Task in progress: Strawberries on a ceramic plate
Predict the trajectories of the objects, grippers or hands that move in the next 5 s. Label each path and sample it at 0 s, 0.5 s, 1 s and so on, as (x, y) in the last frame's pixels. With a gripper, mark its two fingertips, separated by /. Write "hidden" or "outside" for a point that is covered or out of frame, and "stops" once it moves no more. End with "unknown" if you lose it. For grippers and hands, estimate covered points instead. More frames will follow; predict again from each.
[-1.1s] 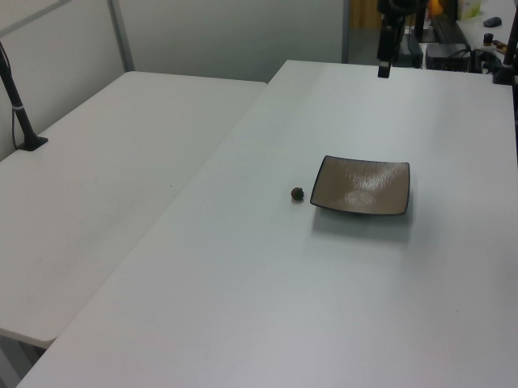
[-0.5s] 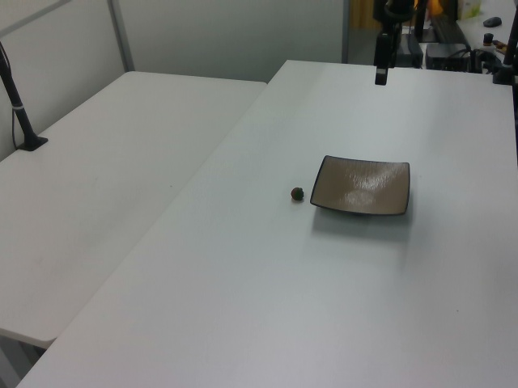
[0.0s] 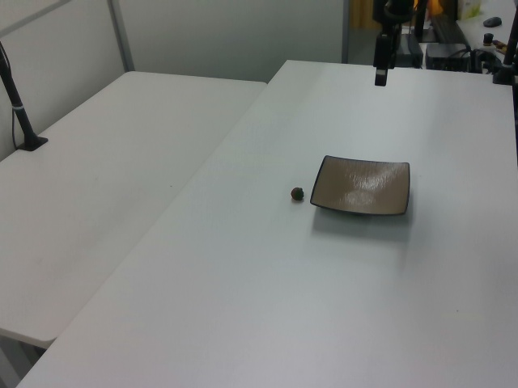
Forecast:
small red strawberry: (297, 194) (297, 194) (297, 194) (297, 194) (297, 194) (297, 194) (297, 194) (298, 193) (298, 191) (295, 174) (294, 134)
gripper: (388, 70)/(380, 85) (366, 78)/(356, 93) (339, 94)/(328, 109) (317, 124)/(306, 139) (307, 151)/(297, 169) (301, 171)/(291, 190) (301, 174)/(293, 192) (302, 180)/(295, 197) (300, 188)/(297, 195) (296, 180)/(293, 187) (293, 133)/(289, 139)

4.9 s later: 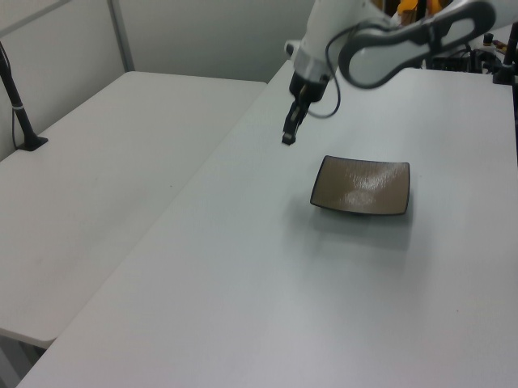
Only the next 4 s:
small red strawberry: (289, 138) (332, 107) (371, 124) (382, 160) (370, 180) (363, 186) (360, 188) stops
gripper: (290, 138)/(286, 145) (334, 106)/(330, 112) (374, 123)/(373, 129) (382, 161)/(382, 167) (368, 180)/(367, 187) (364, 178)/(362, 192) (352, 138)/(345, 157) (384, 76)/(372, 92) (381, 72)/(371, 87)

